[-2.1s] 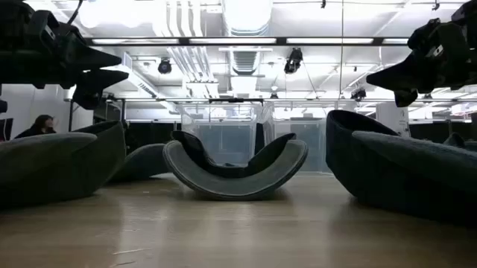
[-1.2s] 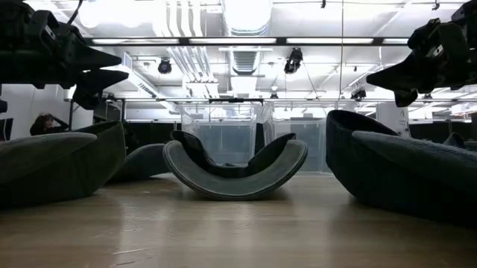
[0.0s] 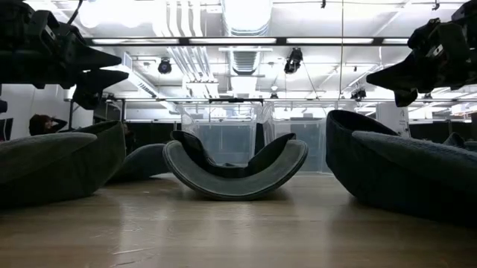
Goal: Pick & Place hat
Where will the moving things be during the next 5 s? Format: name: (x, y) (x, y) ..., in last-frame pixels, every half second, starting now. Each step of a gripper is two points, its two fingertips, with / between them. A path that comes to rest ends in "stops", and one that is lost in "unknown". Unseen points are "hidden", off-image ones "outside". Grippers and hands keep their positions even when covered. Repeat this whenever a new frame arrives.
blue denim cap: (416, 162) (416, 162) (416, 162) (416, 162) (416, 162) (416, 162) (416, 162) (416, 162) (416, 162) hidden (386, 158)
dark blue denim cap: (419, 170) (419, 170) (419, 170) (419, 170) (419, 170) (419, 170) (419, 170) (419, 170) (419, 170) (420, 170) (429, 170)
robot's right gripper: (367, 78)/(367, 78) (379, 23)/(379, 23) (435, 31)/(435, 31) (462, 75)/(462, 75) outside (469, 95)/outside (460, 120)/outside (470, 136)/outside outside (433, 158)/(450, 159) (443, 161)/(448, 161)

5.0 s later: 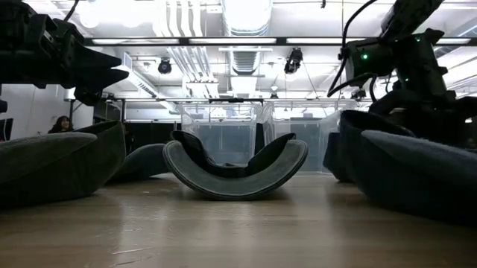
blue denim cap: (386, 158) (405, 122) hidden hidden hidden (289, 30) (291, 91) (300, 115) (306, 124) (306, 128) (307, 145)
robot's right gripper: (443, 161)/(448, 161) (446, 111)/(447, 111) outside outside outside (314, 34)/(314, 34) (314, 77)/(314, 77) (317, 98)/(318, 98) (314, 96)/(321, 100) (318, 92)/(323, 94) (316, 77)/(322, 81)

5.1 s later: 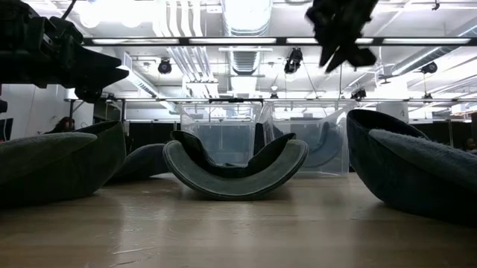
dark blue denim cap: (434, 170) (434, 170) (434, 170) (434, 170) (434, 170) (434, 170) (436, 167) (430, 167) (416, 138) (380, 31) (360, 4)
robot's right gripper: (322, 65)/(327, 70) outside outside outside outside outside outside outside outside outside outside

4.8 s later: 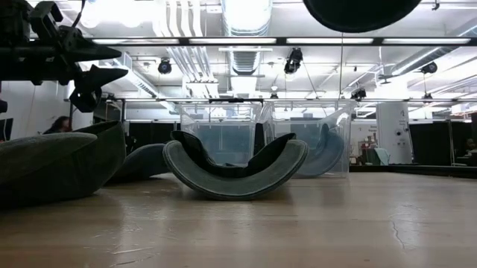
dark blue denim cap: (362, 3) (357, 6) (351, 9) (336, 8) (315, 13) (305, 48) (288, 78) (295, 93) (298, 100) (306, 113) (308, 124)
robot's right gripper: outside outside outside (363, 8)/(363, 8) (344, 9)/(344, 9) (321, 47)/(321, 47) (303, 77)/(303, 77) (307, 89)/(307, 89) (310, 95)/(310, 95) (307, 100)/(310, 103) (313, 94)/(319, 99)

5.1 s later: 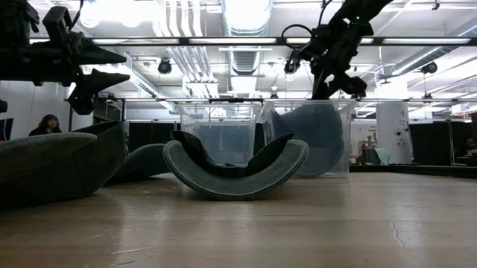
dark blue denim cap: (309, 125) (309, 124) (309, 128) (309, 137) (312, 141) (315, 138) stops
robot's left gripper: (127, 79)/(125, 65) (127, 79)/(125, 65) (127, 79)/(125, 64) (127, 79)/(125, 64) (127, 79)/(125, 64) (127, 80)/(125, 64) (127, 80)/(125, 64) (132, 58)/(132, 43) (124, 71)/(130, 62) (91, 92)/(103, 87) (77, 114)/(90, 114)
robot's right gripper: (313, 93)/(320, 99) (322, 84)/(329, 90) (317, 92)/(321, 94) (317, 116)/(319, 117) (318, 123)/(319, 124) (307, 82)/(308, 83) (344, 19)/(345, 21) (365, 6)/(366, 9) (374, 19)/(374, 22) (366, 35)/(366, 37) (365, 39)/(365, 41)

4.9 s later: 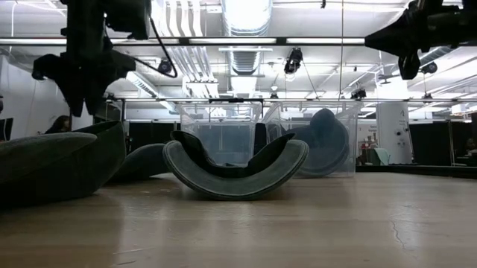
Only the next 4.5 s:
dark grey cap: (116, 162) (116, 162) (116, 162) (114, 159) (110, 159) (101, 105) (157, 23) hidden hidden hidden
robot's left gripper: (79, 112)/(92, 112) (72, 131)/(85, 131) (71, 150)/(87, 150) (67, 163)/(83, 162) (73, 157)/(74, 157) (66, 83)/(67, 83) (132, 17)/(132, 17) outside outside outside

